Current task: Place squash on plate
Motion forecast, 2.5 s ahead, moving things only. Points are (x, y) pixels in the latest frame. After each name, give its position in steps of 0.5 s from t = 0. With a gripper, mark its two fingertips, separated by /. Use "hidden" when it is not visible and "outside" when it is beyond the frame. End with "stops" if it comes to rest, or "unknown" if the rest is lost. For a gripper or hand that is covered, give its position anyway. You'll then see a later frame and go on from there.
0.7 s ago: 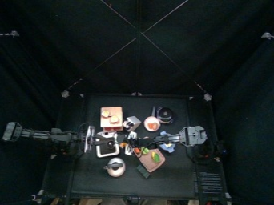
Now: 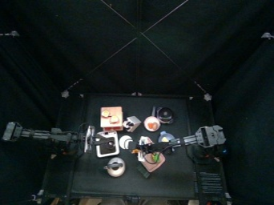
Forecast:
right gripper: (132, 152)/(132, 151) (139, 159)/(139, 158) (140, 163)/(140, 161) stops

